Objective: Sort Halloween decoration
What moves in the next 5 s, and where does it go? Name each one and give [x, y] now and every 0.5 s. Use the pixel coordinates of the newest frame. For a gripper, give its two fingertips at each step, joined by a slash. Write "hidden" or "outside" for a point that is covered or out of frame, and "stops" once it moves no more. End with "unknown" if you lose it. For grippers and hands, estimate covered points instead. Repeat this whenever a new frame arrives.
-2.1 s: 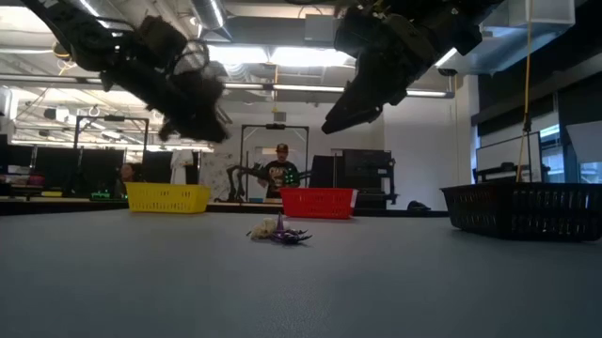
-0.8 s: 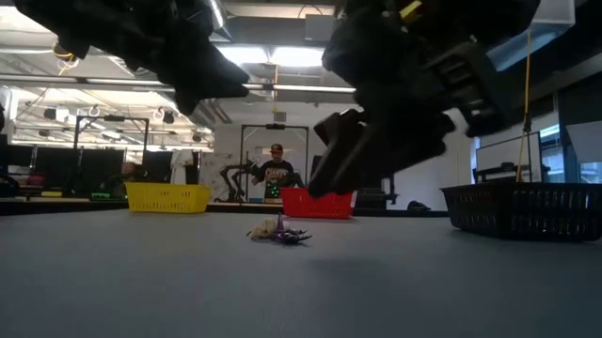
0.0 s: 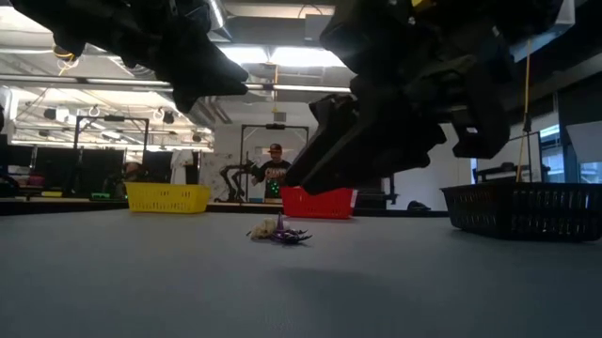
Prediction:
dark purple toy spider: [290, 238] [290, 238] [290, 238] [290, 238] hidden hidden [299, 232] [303, 188] [311, 133] [319, 133] [332, 142]
robot's right gripper: [306, 188]/[289, 182] [301, 204]/[285, 196] [292, 249]/[280, 233] [289, 248]/[283, 233] [290, 246]/[288, 241] [288, 241]/[288, 241] [290, 223]/[290, 223] [295, 175]/[295, 175] [301, 123]/[301, 123] [307, 117]/[308, 117] [329, 136]/[329, 136]

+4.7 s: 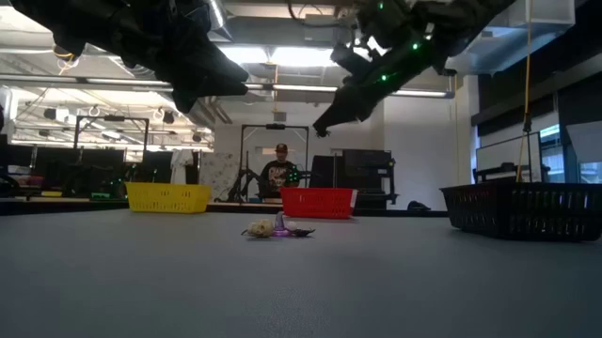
dark purple toy spider: [323, 133] [339, 147] [339, 157] [339, 157] hidden hidden hidden hidden hidden hidden hidden
robot's left gripper: [246, 88]/[246, 77] [246, 88]/[246, 77] [245, 88]/[246, 78] [245, 88]/[246, 78] [246, 88]/[246, 77] [265, 101]/[264, 90] [281, 137]/[279, 128] [297, 189]/[296, 185] [282, 215]/[282, 214] stops
robot's right gripper: [315, 126]/[315, 126] [332, 141]/[332, 141] [333, 154]/[333, 154] stops

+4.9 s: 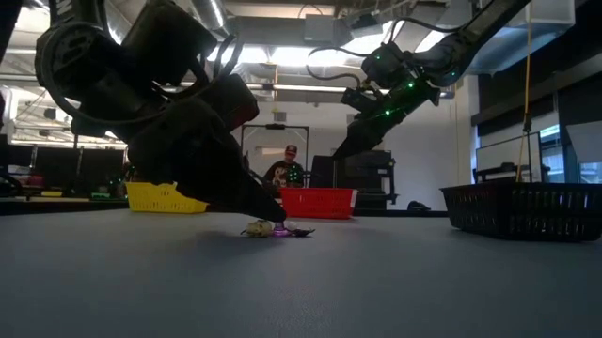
purple mini witch hat: [279, 226] [292, 200] [305, 174] hidden [509, 130] [515, 154] hidden hidden hidden hidden hidden
robot's left gripper: [282, 215]/[282, 215] [282, 215]/[282, 215] [290, 182]/[290, 182] [365, 94]/[365, 94] [461, 84]/[461, 84] [514, 150]/[514, 150] [510, 150]/[511, 150] [503, 150]/[517, 148] [489, 131]/[501, 128] [442, 96]/[450, 90] [344, 130]/[351, 122]
robot's right gripper: [334, 158]/[336, 156] [334, 158]/[336, 156] [339, 148]/[340, 146] [344, 106]/[344, 109] [345, 92]/[345, 96] [345, 92]/[345, 96] [345, 92]/[346, 96] [345, 93]/[345, 96] [346, 95]/[347, 98] stops

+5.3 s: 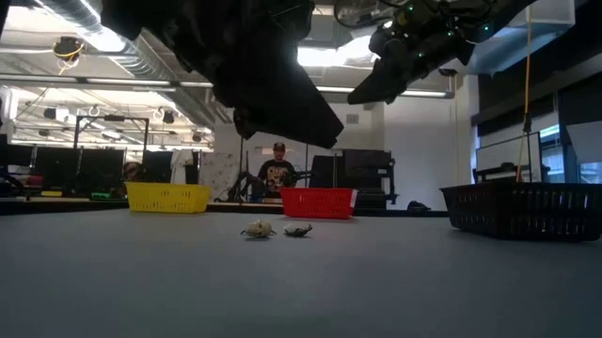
robot's left gripper: [331, 137]/[336, 127] [305, 166]/[310, 161] [268, 203]/[274, 202] [263, 229]/[268, 231] [261, 230]/[266, 233] [263, 223]/[268, 224] [254, 230]/[259, 231] [249, 234]/[250, 234] [262, 182]/[263, 181] [244, 114]/[245, 114] [207, 134]/[208, 134]

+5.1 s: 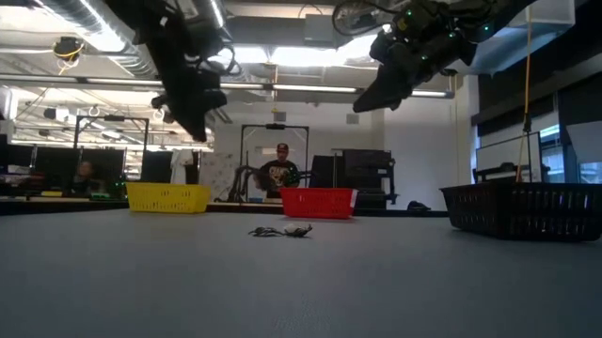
robot's left gripper: [201, 138]/[203, 139] [190, 159]/[191, 160] [184, 168]/[185, 168] [183, 167]/[185, 168] [187, 164]/[192, 166] [223, 162]/[228, 160] [249, 139]/[251, 136] [255, 109]/[254, 100] [265, 132]/[265, 122] [263, 135]/[263, 126] [229, 153]/[227, 147]
robot's right gripper: [354, 106]/[354, 109] [357, 109]/[356, 112] [363, 115]/[362, 119] [362, 115]/[362, 118] [362, 115]/[362, 118] [362, 110]/[360, 114] [367, 111]/[365, 116] [368, 104]/[364, 110] [368, 88]/[362, 95] [355, 79]/[345, 86] [327, 133]/[316, 132]

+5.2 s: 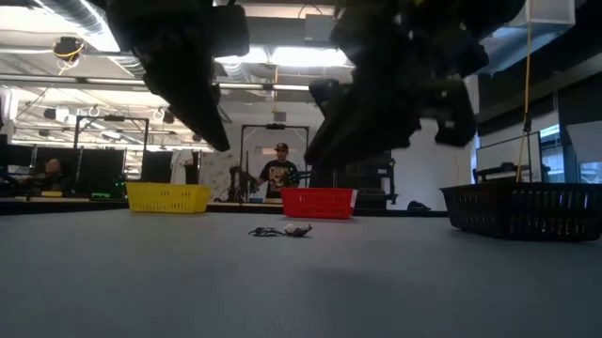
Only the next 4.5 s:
black toy spider: [298, 231] [298, 231] [298, 231] [297, 231] [296, 231] [292, 230] [286, 229] [286, 225] [289, 204] [295, 145]
translucent white trinket: [294, 227] [294, 227] [293, 227] [289, 228] [288, 228] [285, 228] [281, 227] stops
robot's left gripper: [225, 147]/[223, 142] [227, 146]/[226, 141] [230, 145]/[228, 140] [233, 143]/[231, 137] stops
robot's right gripper: [320, 163]/[309, 160] [308, 213]/[297, 205] [310, 215]/[299, 207] [307, 235]/[298, 225] [305, 233]/[296, 224] [304, 232]/[298, 227] [301, 230]/[301, 229] [300, 228]/[300, 227] [295, 198]/[295, 198] [304, 147]/[304, 147]

